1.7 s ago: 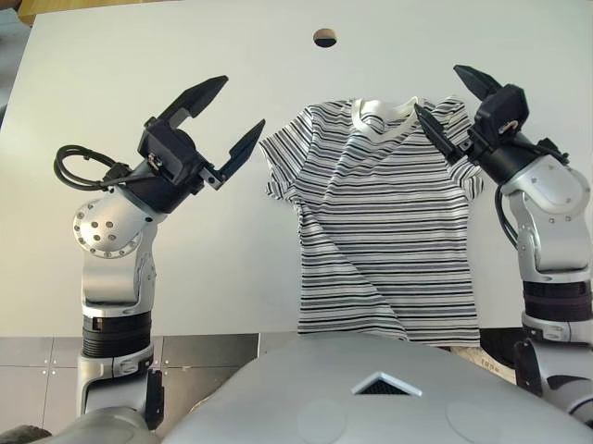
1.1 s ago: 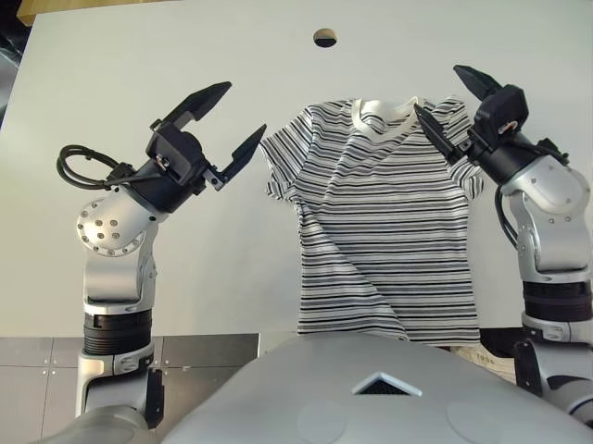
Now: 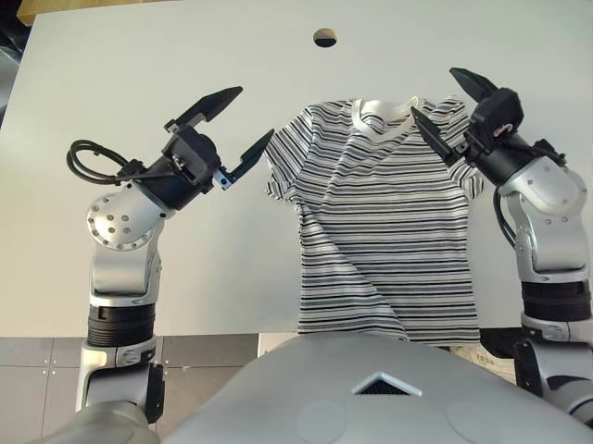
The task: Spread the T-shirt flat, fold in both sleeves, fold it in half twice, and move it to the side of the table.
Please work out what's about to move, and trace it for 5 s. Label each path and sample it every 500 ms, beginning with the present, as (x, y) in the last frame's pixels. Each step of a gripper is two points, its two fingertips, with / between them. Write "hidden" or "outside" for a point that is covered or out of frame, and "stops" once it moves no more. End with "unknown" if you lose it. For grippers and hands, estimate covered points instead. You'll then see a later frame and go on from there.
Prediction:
black and white striped T-shirt: (380, 214) (380, 214) (380, 214) (365, 199) (346, 180) (341, 178) (336, 175) (335, 176) (333, 182) (329, 193) (329, 189)
left gripper: (243, 88)/(274, 129) (284, 82)/(301, 122) (326, 77)/(328, 115) (308, 78)/(310, 112) (275, 80)/(281, 110) (300, 116)/(301, 149) (325, 151)/(321, 187) (329, 236)/(322, 267) (316, 268)/(306, 294) (298, 264)/(291, 294) (293, 174)/(298, 218)
right gripper: (449, 69)/(410, 106) (449, 69)/(410, 106) (449, 69)/(410, 106) (445, 64)/(405, 103) (439, 57)/(400, 100) (435, 63)/(397, 105) (431, 69)/(394, 110) (429, 66)/(393, 107) (429, 70)/(393, 111) (415, 97)/(385, 134) (384, 114)/(364, 145)

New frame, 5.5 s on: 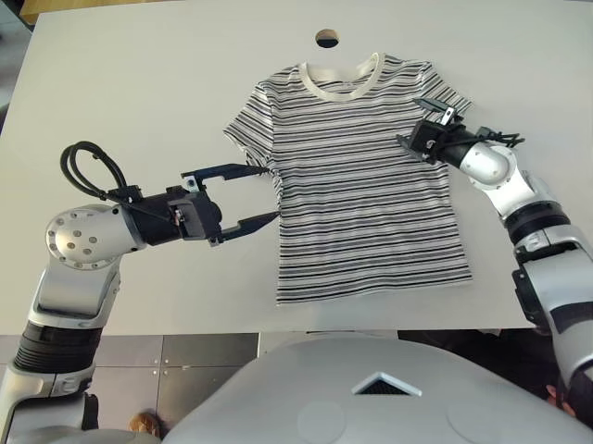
black and white striped T-shirt: (359, 174) (364, 179) (368, 183) (368, 183) (359, 194) (357, 193) (354, 192) (352, 192) (352, 192) (351, 192) (347, 191)
left gripper: (270, 169)/(281, 213) (270, 167)/(281, 210) (270, 166)/(281, 208) (270, 163)/(283, 205) (272, 167)/(283, 211) (272, 168)/(283, 211) (272, 169)/(283, 211) (261, 160)/(272, 200) (215, 122)/(220, 154) (224, 125)/(216, 147) (221, 131)/(215, 147)
right gripper: (413, 100)/(396, 136) (425, 79)/(405, 120) (437, 58)/(415, 104) (371, 109)/(357, 150) (342, 155)/(329, 190) (334, 159)/(323, 193) (326, 163)/(316, 196) (336, 135)/(326, 174) (378, 34)/(351, 89) (384, 26)/(355, 83) (382, 33)/(353, 89)

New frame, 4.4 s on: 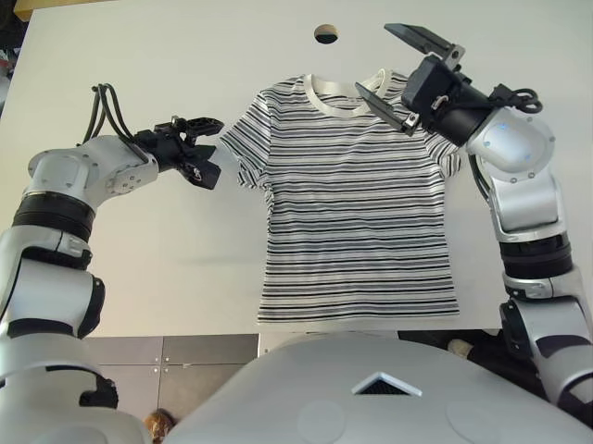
black and white striped T-shirt: (352, 192) (348, 191) (344, 191) (340, 190) (338, 190) (341, 191) stops
left gripper: (224, 124)/(216, 147) (221, 130)/(215, 147) (219, 136)/(215, 148) (216, 142)/(214, 148) (242, 121)/(239, 128) (276, 115)/(272, 126) (278, 81)/(274, 98) (252, 56)/(252, 76) (233, 85)/(234, 103) (229, 92)/(230, 110) (232, 90)/(233, 108)
right gripper: (385, 25)/(355, 82) (382, 31)/(354, 88) (380, 38)/(352, 93) (378, 44)/(351, 98) (379, 51)/(352, 104) (382, 55)/(355, 107) (413, 50)/(389, 99) (455, 50)/(439, 94) (453, 86)/(452, 121) (445, 96)/(447, 127) (441, 114)/(443, 131)

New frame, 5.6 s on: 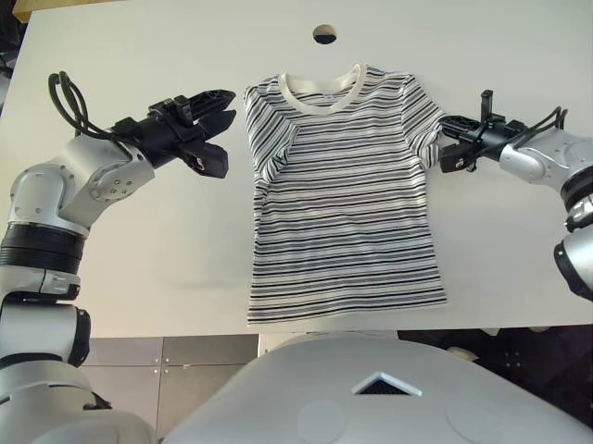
black and white striped T-shirt: (343, 192) (341, 194) (339, 197) (338, 198) (338, 198) (338, 198) (338, 198) (338, 198) (340, 203) (345, 215) (349, 227)
left gripper: (235, 93)/(236, 111) (235, 105)/(236, 122) (233, 107)/(234, 124) (252, 155)/(249, 170) (255, 222)/(249, 234) (254, 283)/(246, 295) (277, 297)/(268, 309) (275, 300)/(268, 307) (276, 306)/(270, 313) (278, 323)/(273, 329) (279, 339)/(277, 344)
right gripper: (438, 120)/(442, 129) (408, 108)/(413, 117) (376, 113)/(379, 124) (374, 109)/(376, 129) (395, 160)/(400, 182) (420, 231)/(429, 249) (422, 236)/(432, 255) (430, 259)/(440, 276) (435, 283)/(446, 297) (442, 296)/(451, 307) (449, 310)/(456, 316)

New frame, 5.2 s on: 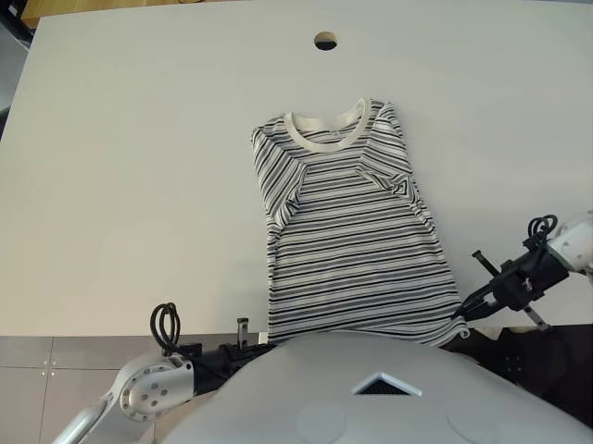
black and white striped T-shirt: (351, 232) (348, 207) (346, 181) (340, 167) (327, 162) (331, 157) (332, 156) (332, 156) (325, 189) (342, 212) (377, 189)
left gripper: (280, 346)/(278, 351) (276, 257)/(273, 263) (272, 167)/(269, 175) (259, 111)/(259, 117) (236, 106)/(238, 113) (259, 96)/(263, 111) (142, 107)/(171, 117) (154, 62)/(187, 87) (235, 21)/(269, 53) (293, 0)/(331, 30) (305, 0)/(347, 21)
right gripper: (452, 315)/(458, 320) (441, 231)/(445, 237) (430, 147)/(433, 154) (415, 105)/(417, 113) (399, 99)/(401, 106) (412, 82)/(403, 96) (422, 57)/(397, 85) (344, 90)/(335, 134) (309, 173)/(316, 207) (330, 215)/(346, 243) (382, 134)/(392, 176)

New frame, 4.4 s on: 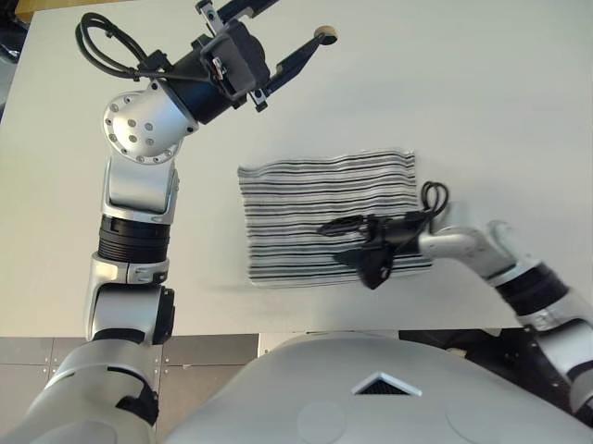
black and white striped T-shirt: (334, 218) (377, 189) (377, 189) (341, 200) (321, 218) (317, 221) stops
left gripper: (290, 0)/(326, 32) (306, 0)/(348, 21) (301, 0)/(344, 21) (312, 0)/(354, 23) (303, 0)/(350, 18) (291, 88)/(309, 125) (244, 213)/(243, 239) (251, 251)/(243, 273) (267, 263)/(258, 281) (272, 268)/(264, 279) (274, 273)/(267, 280)
right gripper: (317, 231)/(333, 256) (383, 150)/(397, 191) (377, 70)/(372, 116) (318, 101)/(316, 142) (260, 139)/(265, 178) (336, 75)/(326, 131) (404, 174)/(401, 221) (410, 217)/(413, 256) (400, 232)/(406, 268) (380, 245)/(387, 278) (362, 256)/(369, 277)

